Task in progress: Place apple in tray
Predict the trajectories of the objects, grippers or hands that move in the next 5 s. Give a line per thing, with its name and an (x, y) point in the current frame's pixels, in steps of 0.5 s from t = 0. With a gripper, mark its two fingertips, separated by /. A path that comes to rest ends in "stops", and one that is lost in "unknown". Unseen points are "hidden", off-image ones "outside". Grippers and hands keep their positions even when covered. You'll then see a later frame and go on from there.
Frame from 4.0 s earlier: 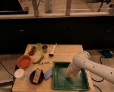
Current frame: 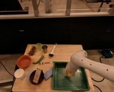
red and yellow apple: (70, 73) (70, 73) (70, 72) (68, 72) (68, 74) (67, 77) (68, 82) (67, 77) (67, 79) (67, 80) (67, 78)
robot's right gripper: (69, 75)/(66, 74) (69, 75)/(66, 74) (70, 75)/(65, 74) (74, 76)/(62, 72) (74, 76)/(61, 72) (74, 76)/(61, 72) (74, 75)/(61, 71) stops

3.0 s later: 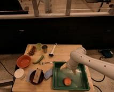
red and yellow apple: (68, 82) (67, 77) (67, 79) (67, 80) (67, 78) stops

